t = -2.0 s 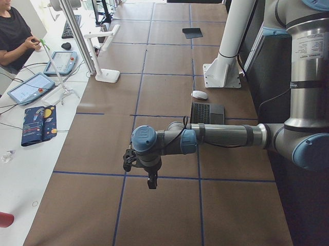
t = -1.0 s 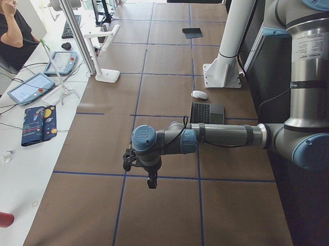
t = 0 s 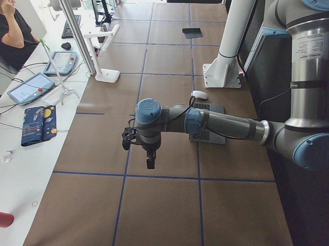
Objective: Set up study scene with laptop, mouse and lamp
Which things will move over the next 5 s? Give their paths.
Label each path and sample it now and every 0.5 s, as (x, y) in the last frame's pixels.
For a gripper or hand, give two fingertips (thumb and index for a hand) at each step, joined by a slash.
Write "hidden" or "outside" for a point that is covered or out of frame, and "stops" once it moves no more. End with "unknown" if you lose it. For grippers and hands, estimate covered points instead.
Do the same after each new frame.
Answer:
hand on the left: (9, 2)/(12, 1) (11, 6)/(14, 5) (13, 9)/(14, 6) (12, 8)/(13, 4) (11, 7)/(11, 2) (11, 8)/(12, 3) stops
robot's left gripper: (152, 165)/(153, 147) (162, 140)/(159, 123) (177, 114)/(169, 101) (188, 99)/(175, 91) (192, 93)/(177, 88) (195, 93)/(180, 90) (199, 94)/(184, 92) (203, 96)/(188, 94) (203, 99)/(189, 98) (205, 102)/(191, 100) (197, 102)/(195, 102)

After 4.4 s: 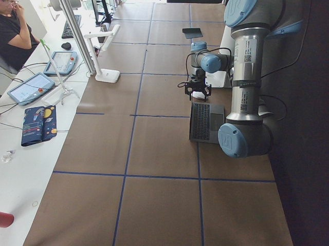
grey open laptop: (207, 122) (202, 123) (197, 124) (188, 122) (168, 113) (152, 103) (148, 89) (151, 84) (154, 79) (156, 75) (155, 76)
robot's left gripper: (205, 101)/(191, 100) (200, 102)/(195, 102) (190, 102)/(189, 102) (175, 101)/(174, 101) (152, 93)/(151, 93) (140, 81)/(139, 81) (135, 68)/(134, 68) (139, 61)/(138, 61) (144, 57)/(143, 57) stops

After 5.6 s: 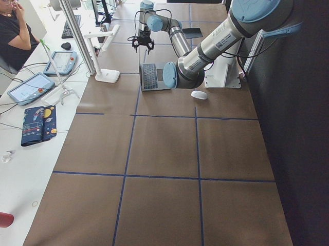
hand on the left: (14, 8)/(14, 3) (14, 8)/(14, 3) (14, 7)/(14, 3) (14, 7)/(13, 2) (14, 7)/(13, 2) (13, 7)/(13, 2) (16, 9)/(17, 5) (18, 11)/(20, 7) (15, 10)/(17, 5) (11, 7)/(13, 2) (10, 6)/(12, 1)
robot's left gripper: (148, 55)/(138, 54) (157, 55)/(144, 52) (167, 62)/(156, 55) (178, 68)/(170, 60) (184, 70)/(177, 61) (185, 69)/(178, 60) (188, 70)/(182, 62) (192, 73)/(186, 64) stops
robot's right gripper: (161, 0)/outside outside outside (163, 7)/(165, 4) (170, 18)/(171, 16) (181, 25)/(182, 21) (188, 27)/(188, 23) (191, 29)/(191, 24) (194, 30)/(193, 26) (194, 31)/(194, 29) (193, 30)/(193, 30)

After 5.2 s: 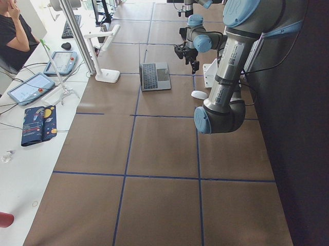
black mouse pad: (189, 34) (180, 40) (172, 46) (163, 50) (156, 53) stops
robot's left gripper: (193, 74)/(187, 65) (193, 74)/(187, 65) (192, 74)/(186, 65) (192, 74)/(186, 66) (191, 75)/(185, 66) (191, 76)/(185, 68) (193, 80)/(188, 71) (196, 86)/(195, 77) (197, 94)/(197, 84) (200, 98)/(200, 89) (201, 98)/(200, 89)
robot's right gripper: (191, 31)/(191, 30) (183, 35)/(183, 35) (175, 40)/(175, 40) (163, 49)/(163, 49) (158, 50)/(158, 49) (158, 49)/(158, 47) (155, 42)/(155, 40) (155, 32)/(156, 29) (154, 23)/(154, 18) (154, 20)/(154, 15) (154, 20)/(154, 15)

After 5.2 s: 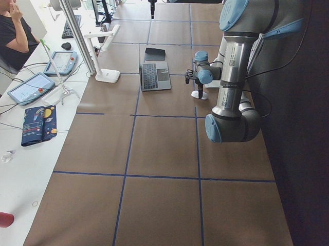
white computer mouse: (199, 95) (199, 95) (198, 93) (194, 88) (186, 77) (176, 63) (166, 49) (160, 48) (155, 49) stops
robot's left gripper: (200, 98)/(200, 89) (200, 99)/(200, 90) (200, 98)/(200, 92) (197, 93)/(197, 87) (184, 82)/(185, 76) (176, 67)/(176, 61) (168, 52)/(168, 47) (161, 51)/(161, 46) (157, 53)/(157, 48) stops
robot's right gripper: (154, 20)/(154, 15) (154, 20)/(154, 15) (154, 20)/(154, 15) (154, 19)/(154, 14) (156, 15)/(156, 10) (163, 9)/(161, 4) (168, 5)/(167, 1) stops

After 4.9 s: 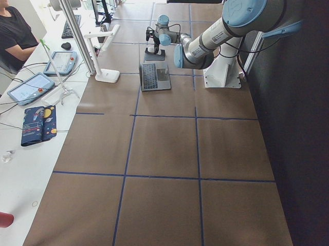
robot's left gripper: (155, 54)/(155, 48) (155, 54)/(155, 47) (155, 53)/(155, 44) (158, 54)/(158, 45) (164, 59)/(164, 50) (163, 67)/(162, 57) (157, 78)/(158, 68) (153, 95)/(155, 83) (147, 117)/(150, 104) (148, 146)/(153, 131) (153, 170)/(157, 153)
robot's right gripper: (169, 4)/outside (169, 3)/outside (168, 3)/outside (166, 2)/outside (165, 2)/outside (166, 3)/outside (168, 3)/outside outside outside outside outside

